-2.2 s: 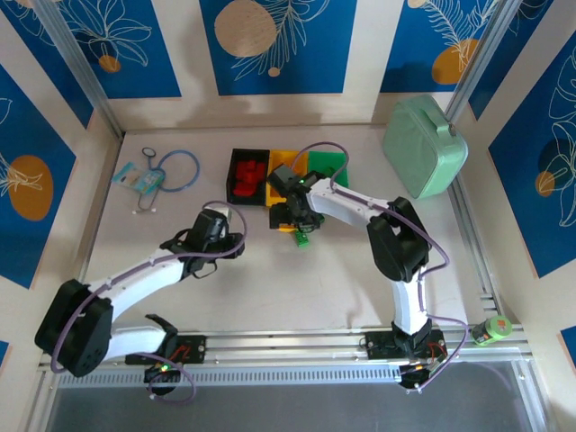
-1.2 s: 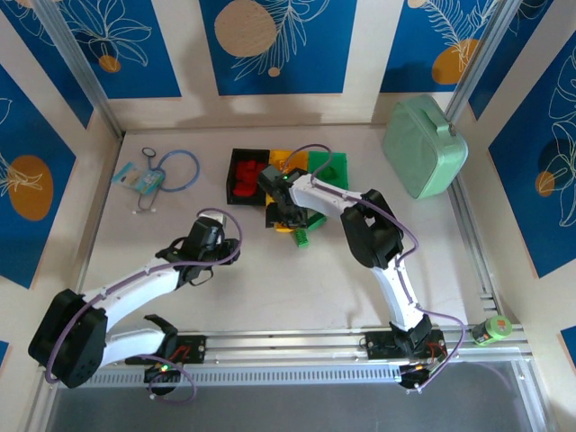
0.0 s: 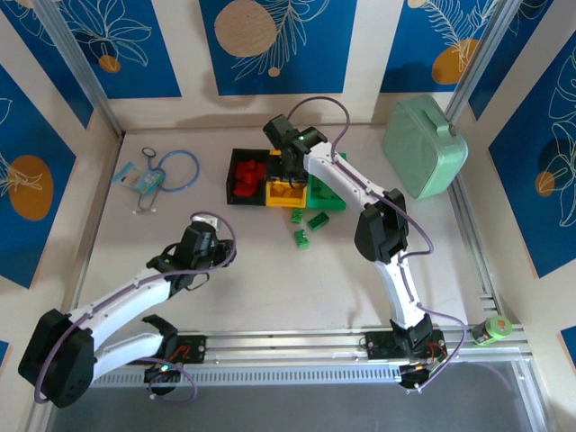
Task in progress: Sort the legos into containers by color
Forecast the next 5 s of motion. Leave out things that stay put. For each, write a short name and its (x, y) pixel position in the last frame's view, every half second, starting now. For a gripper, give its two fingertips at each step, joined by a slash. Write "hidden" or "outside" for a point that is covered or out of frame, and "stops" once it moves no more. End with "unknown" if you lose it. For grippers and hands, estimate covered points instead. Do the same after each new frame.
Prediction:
robot's left gripper: (216, 246)/(230, 245) (216, 246)/(230, 246) (224, 248)/(241, 248) (264, 242)/(283, 246) (286, 241)/(304, 246) (292, 237)/(310, 242) (293, 237)/(307, 241) (298, 237)/(308, 240) (296, 235)/(305, 238) (313, 198)/(322, 201) (320, 173)/(337, 180)
robot's right gripper: (275, 178)/(293, 179) (276, 178)/(302, 177) (296, 192)/(324, 193) (318, 215)/(345, 219) (344, 219)/(370, 228) (351, 221)/(376, 232) (352, 222)/(377, 233) (352, 221)/(377, 233) (353, 222)/(377, 234) (360, 223)/(384, 237) (362, 224)/(386, 238)

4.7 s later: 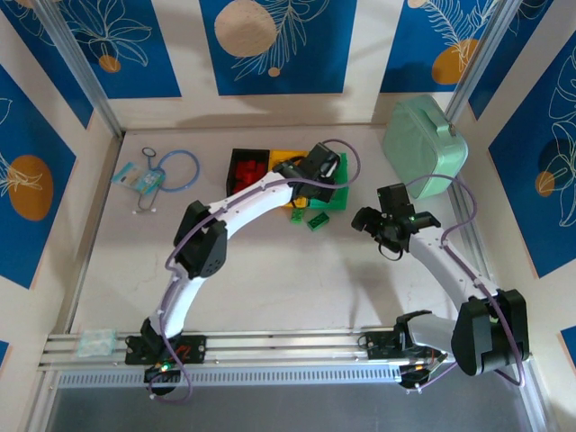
green lego brick: (297, 215) (297, 215) hidden hidden hidden hidden hidden hidden hidden hidden (329, 182)
robot's left gripper: (320, 186)/(328, 189) (313, 181)/(332, 189) (293, 202)/(311, 210) (288, 211)/(304, 217) (289, 215)/(302, 220) (285, 225)/(293, 228) (302, 200)/(309, 203) (326, 192)/(333, 194) (332, 181)/(343, 182) (317, 186)/(335, 188) (294, 195)/(312, 199)
robot's right gripper: (362, 224)/(386, 238) (360, 225)/(384, 239) (353, 229)/(378, 241) (353, 229)/(378, 241) (353, 229)/(378, 241) (354, 229)/(379, 242) (359, 229)/(384, 243) (370, 231)/(393, 246) (373, 229)/(396, 246) (371, 231)/(395, 247) (351, 232)/(376, 244)

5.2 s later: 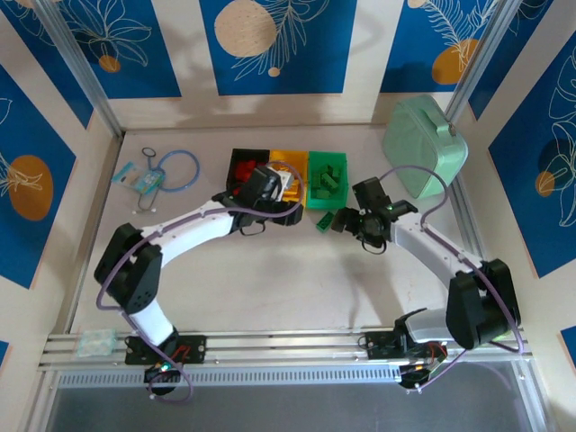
dark green lego brick: (326, 221) (326, 221) (326, 221) hidden hidden hidden (328, 182) stops
robot's left gripper: (280, 207)/(298, 211) (247, 233)/(266, 238) (234, 243)/(253, 247) (232, 243)/(251, 248) (231, 241)/(250, 245) (228, 244)/(247, 247) (226, 242)/(245, 245) (195, 229)/(224, 230) (163, 231)/(197, 230) (154, 238)/(187, 238) (148, 237)/(182, 234)
robot's right gripper: (340, 227)/(366, 236) (323, 214)/(347, 222) (320, 221)/(338, 225) (325, 222)/(334, 224) (328, 182)/(337, 184) (324, 167)/(344, 171) (327, 183)/(350, 187) (339, 188)/(364, 192) (360, 210)/(392, 213) (374, 226)/(408, 230) (377, 225)/(409, 230)

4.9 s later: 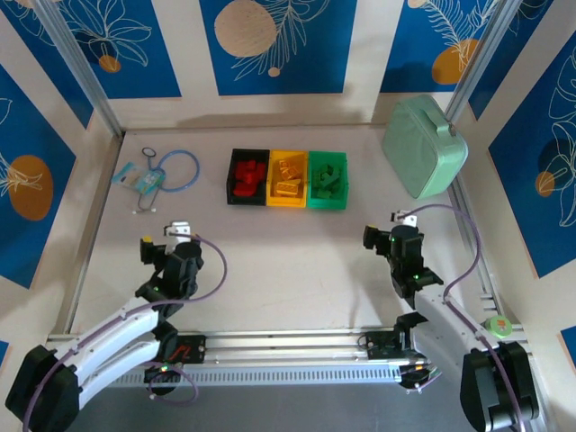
robot's left gripper: (149, 238)/(182, 235) (146, 236)/(180, 231) (143, 233)/(175, 226) (136, 236)/(168, 226) (139, 231)/(170, 221) (150, 223)/(184, 216) (172, 212)/(204, 215) (169, 198)/(200, 200) (172, 202)/(203, 204) stops
robot's right gripper: (375, 228)/(408, 232) (383, 215)/(415, 222) (385, 213)/(417, 221) (385, 206)/(416, 214) (380, 207)/(411, 213) (362, 208)/(394, 206) (363, 206)/(395, 204) (372, 195)/(402, 197) stops

